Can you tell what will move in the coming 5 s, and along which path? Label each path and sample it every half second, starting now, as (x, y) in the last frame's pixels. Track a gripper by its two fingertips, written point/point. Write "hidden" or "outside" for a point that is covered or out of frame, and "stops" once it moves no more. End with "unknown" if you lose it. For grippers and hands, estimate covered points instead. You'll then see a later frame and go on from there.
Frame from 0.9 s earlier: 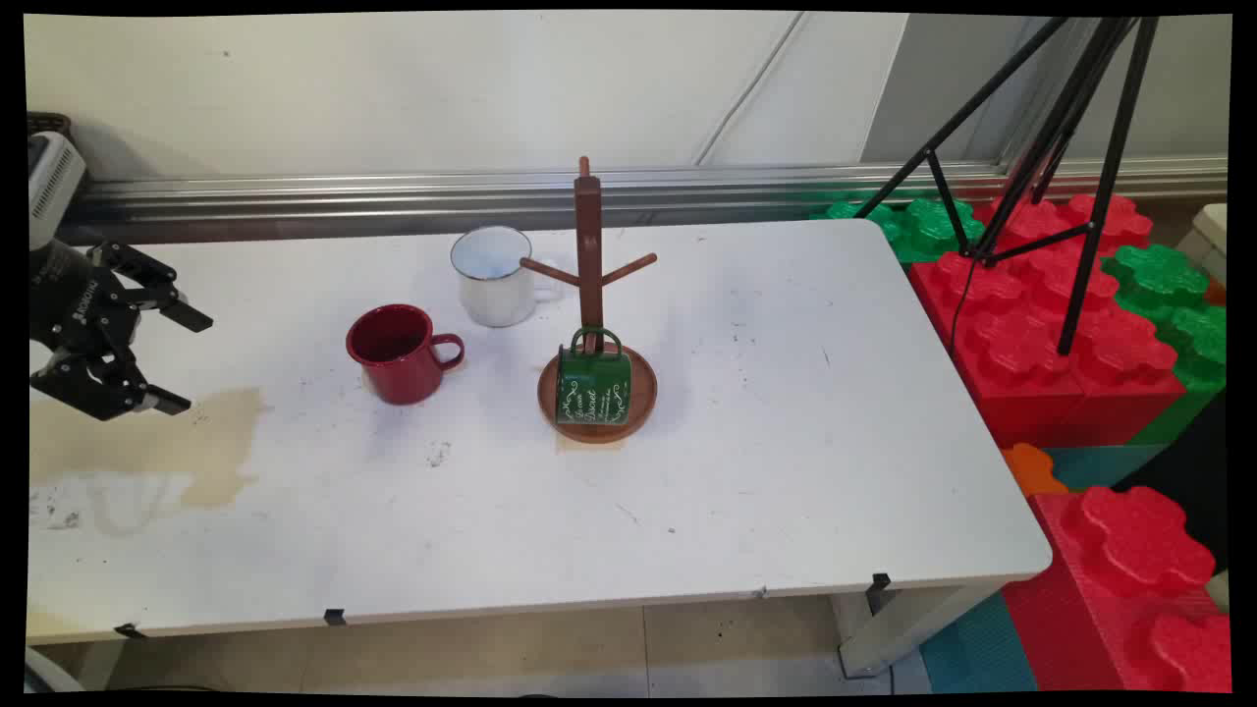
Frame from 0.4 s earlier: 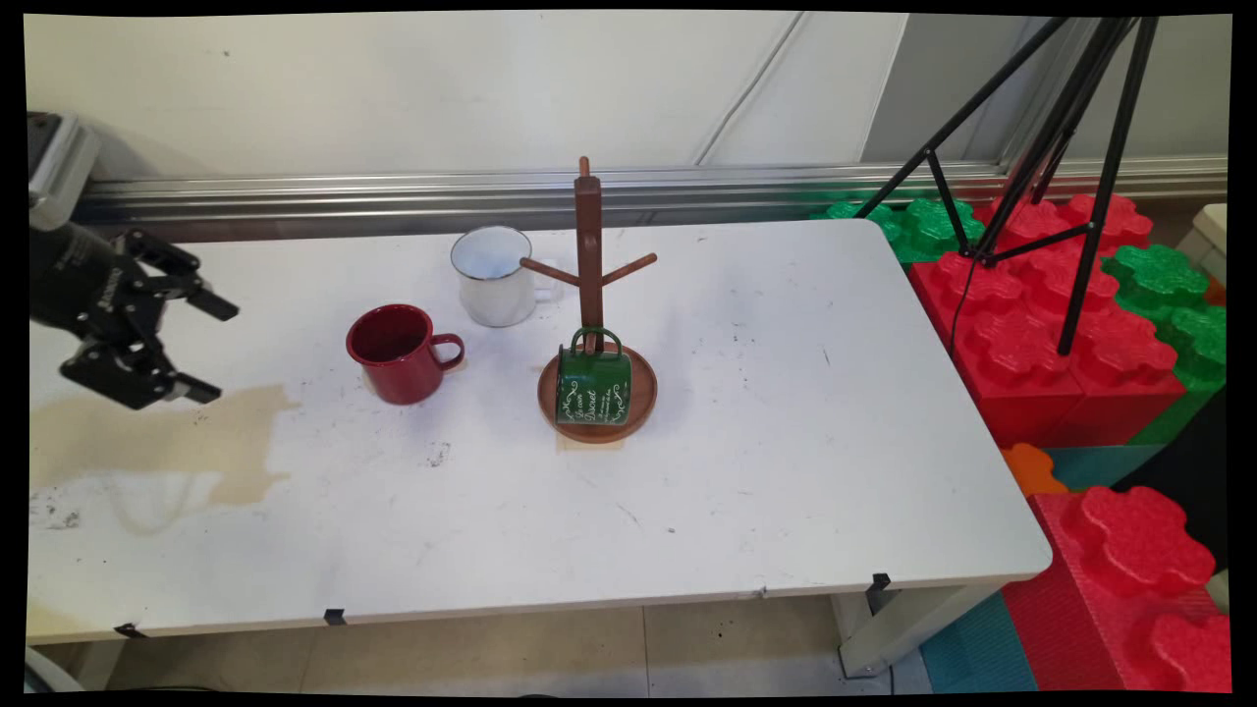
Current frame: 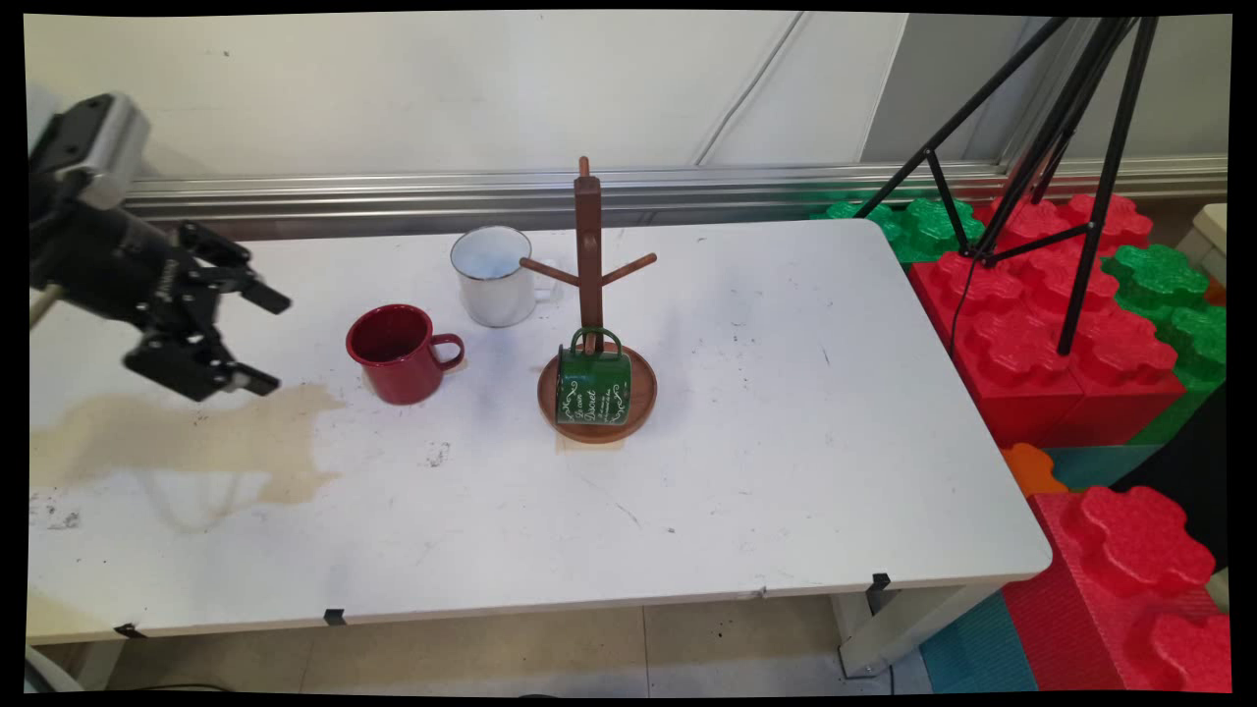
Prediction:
black robot gripper: (287, 304)/(275, 387) (373, 334)/(371, 411) (432, 350)/(438, 424) (489, 366)/(502, 437) (518, 377)/(536, 442) (536, 384)/(557, 445) (550, 386)/(573, 442) (565, 384)/(589, 435) (579, 393)/(596, 419) (585, 397)/(594, 407) (579, 395)/(585, 405)

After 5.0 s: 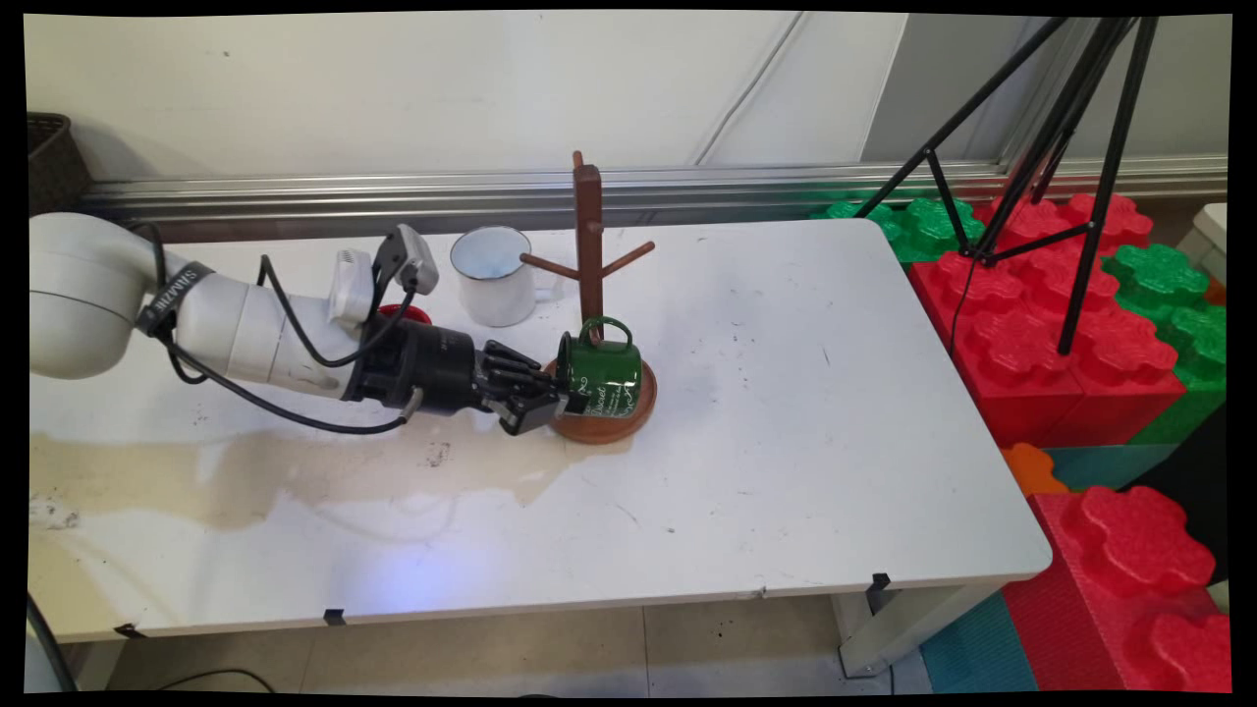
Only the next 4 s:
green patterned mug: (601, 373) (603, 386) (588, 407) (545, 411) (484, 399) (407, 396) (342, 410) (310, 422) (290, 430)
black robot gripper: (579, 395)/(585, 405) (578, 408)/(583, 419) (561, 430)/(563, 442) (516, 433)/(515, 445) (455, 419)/(451, 431) (381, 414)/(375, 428) (316, 425)/(309, 438) (286, 439)/(278, 453) (266, 446)/(260, 460)

